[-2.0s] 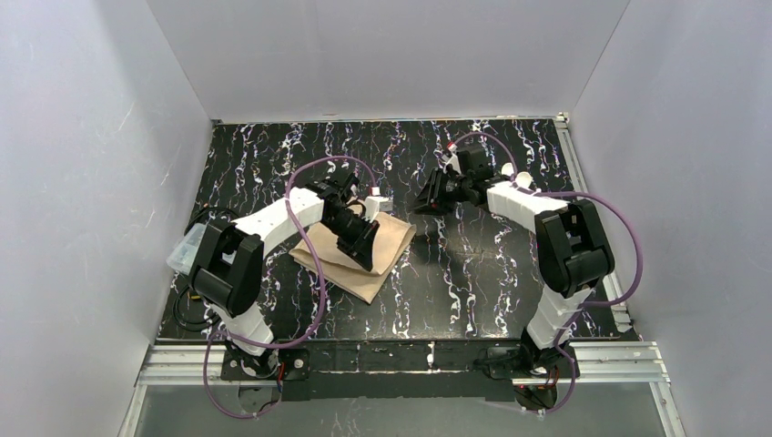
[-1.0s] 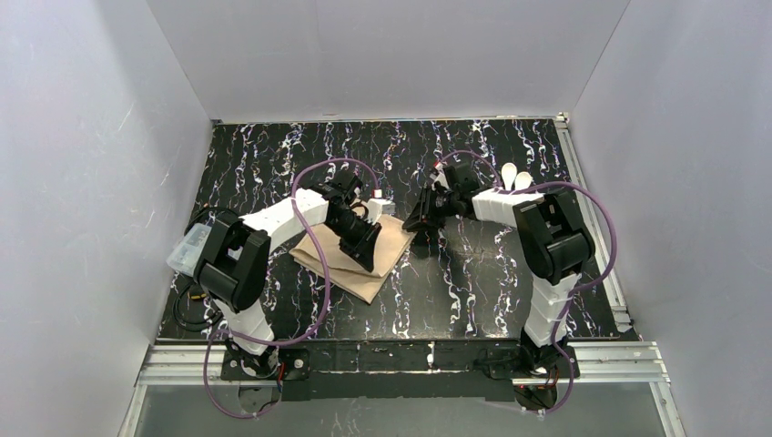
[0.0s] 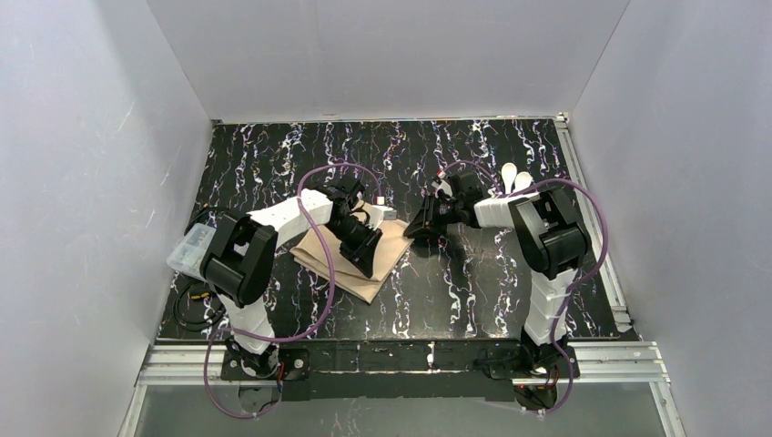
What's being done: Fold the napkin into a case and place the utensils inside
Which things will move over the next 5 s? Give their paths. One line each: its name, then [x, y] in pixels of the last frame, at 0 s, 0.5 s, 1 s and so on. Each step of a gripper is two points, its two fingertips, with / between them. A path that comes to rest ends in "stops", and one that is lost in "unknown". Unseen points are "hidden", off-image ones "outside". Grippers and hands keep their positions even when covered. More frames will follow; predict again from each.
robot's left gripper: [370, 274]/[371, 275] [371, 275]/[371, 276] [368, 279]/[370, 281] [369, 282]/[373, 287] [324, 242]/[329, 247] [306, 238]/[310, 241] [304, 246]/[307, 249] [304, 247]/[307, 250] [303, 247]/[307, 250] [299, 228]/[305, 233] [329, 241]/[330, 242]
robot's right gripper: [404, 233]/[407, 235] [398, 221]/[401, 224] [395, 229]/[398, 231] [397, 236]/[400, 238] [375, 243]/[384, 244] [357, 283]/[369, 276] [362, 293]/[371, 286] [369, 292]/[370, 292] [361, 307]/[373, 295] [361, 260]/[375, 254] [388, 240]/[388, 240]

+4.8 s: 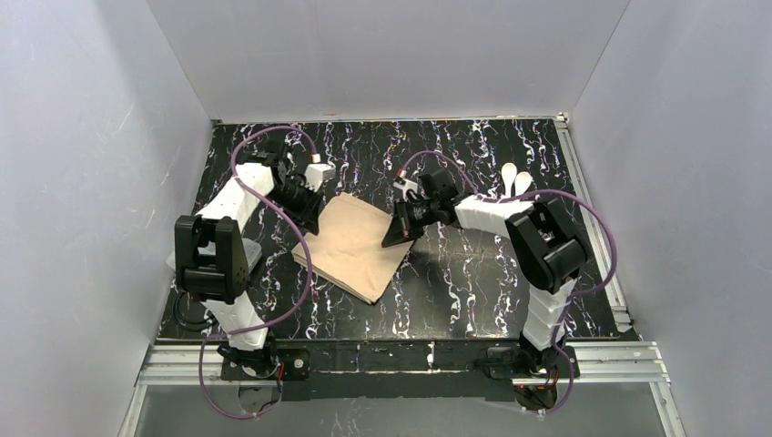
robot's left gripper: [316, 230]/[318, 232] [324, 255]/[325, 255] [310, 259]/[311, 260] [301, 260]/[302, 261] [300, 262]/[301, 262] [296, 246]/[298, 247] [298, 252]/[299, 253] [296, 258]/[297, 259] [313, 265]/[314, 266] [299, 211]/[308, 220] [286, 180]/[299, 200]
robot's right gripper: [382, 244]/[382, 244] [393, 238]/[393, 238] [394, 239]/[394, 239] [394, 239]/[394, 239] [394, 239]/[394, 239] [395, 239]/[395, 239] [395, 239]/[395, 239] [395, 238]/[395, 238] [403, 224]/[403, 224] [401, 218]/[407, 218] [380, 213]/[406, 196]

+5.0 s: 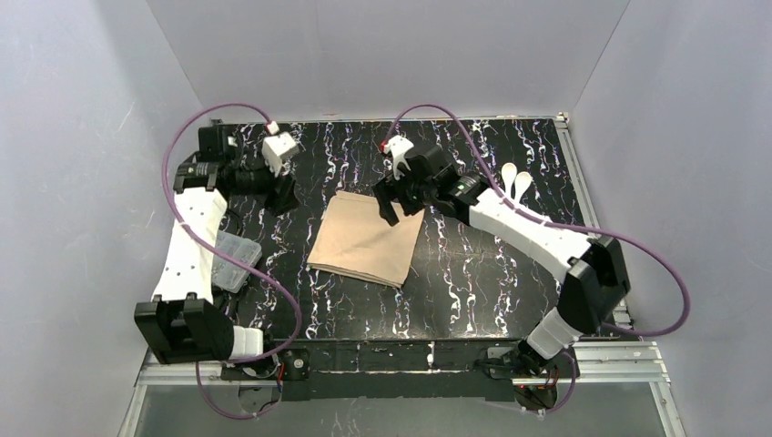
robot's left gripper: [288, 183]/[300, 203] [320, 247]/[316, 272] [322, 261]/[315, 279] [323, 252]/[317, 267] [322, 254]/[318, 263] [321, 257]/[318, 261] [320, 257]/[319, 259] [319, 258]/[318, 260] [324, 250]/[312, 272] [331, 248]/[320, 268] [338, 252]/[329, 272]
robot's right gripper: [382, 213]/[408, 195] [395, 223]/[419, 199] [392, 290]/[404, 258] [388, 297]/[398, 265] [387, 292]/[395, 269] [394, 279]/[395, 277] [391, 283]/[391, 283] [392, 285]/[392, 284] [398, 277]/[398, 277] [400, 268]/[400, 268] [395, 252]/[396, 252]

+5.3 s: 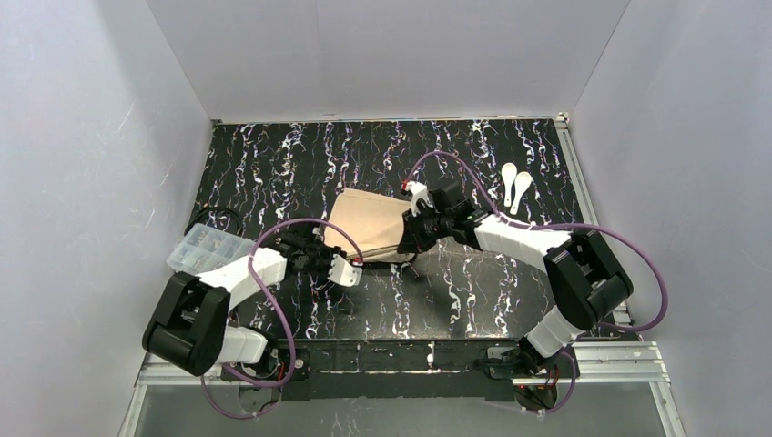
tan cloth napkin: [373, 227] [366, 267] [360, 307] [361, 296] [363, 272] [364, 251] stops
robot's left gripper: [332, 254]/[330, 260] [332, 232]/[332, 234] [314, 280]/[313, 282] [333, 258]/[333, 260] [340, 210]/[340, 212] [331, 187]/[338, 201] [324, 192]/[330, 200] [323, 197]/[330, 204] [318, 196]/[325, 203] [327, 188]/[334, 195] [390, 190]/[395, 198]
robot's right gripper: [399, 249]/[399, 249] [399, 246]/[400, 246] [405, 273]/[405, 273] [402, 247]/[402, 247] [403, 217]/[404, 217] [401, 196]/[422, 189] [404, 212]/[411, 211] [398, 217]/[412, 216] [395, 224]/[408, 223] [402, 222]/[404, 221] [403, 219]/[405, 218]

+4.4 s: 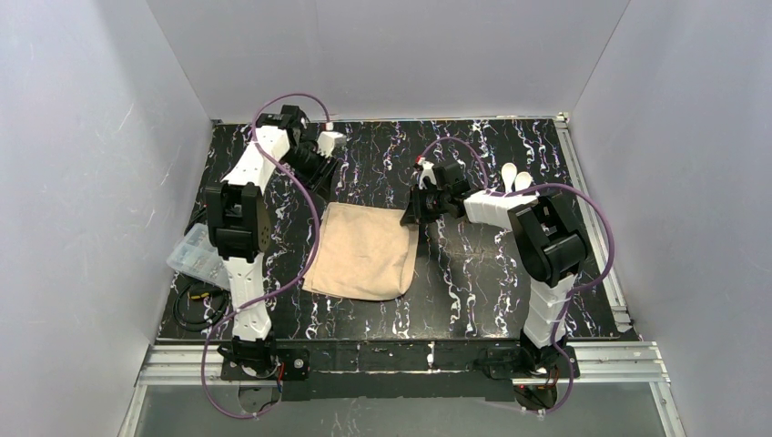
robot's left gripper: [323, 193]/[330, 200] [389, 187]/[394, 195] [388, 204]/[393, 211] [388, 205]/[389, 214] [388, 206]/[388, 213] [387, 205]/[388, 213] [387, 206]/[387, 213] [374, 187]/[376, 201] [376, 205]/[377, 217] [378, 231]/[380, 238] [377, 221]/[380, 226]
robot's right gripper: [402, 222]/[403, 222] [402, 217]/[404, 217] [403, 218]/[404, 218] [406, 223]/[407, 223] [413, 217]/[413, 217] [416, 218]/[416, 218] [417, 214]/[417, 214] [417, 218]/[418, 218] [409, 211]/[423, 212] [421, 217]/[421, 217] [396, 272]/[396, 272]

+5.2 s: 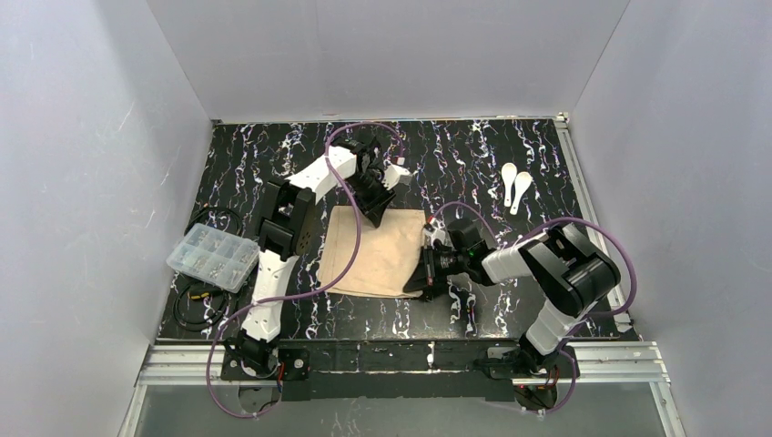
robot's left gripper: [375, 220]/[377, 225] [374, 219]/[377, 223] [404, 209]/[406, 214] [418, 224]/[421, 227] [400, 200]/[408, 208] [329, 164]/[339, 190] [320, 254]/[316, 284] [335, 250]/[322, 279] [337, 262]/[325, 281] [336, 262]/[333, 267] [336, 257]/[335, 259]
robot's right gripper: [404, 288]/[404, 288] [407, 292]/[407, 292] [405, 293]/[405, 293] [404, 292]/[404, 292] [398, 268]/[400, 268] [384, 198]/[405, 187] [407, 249]/[425, 218] [410, 292]/[417, 259] [409, 308]/[413, 275] [406, 299]/[411, 273] [403, 284]/[405, 279]

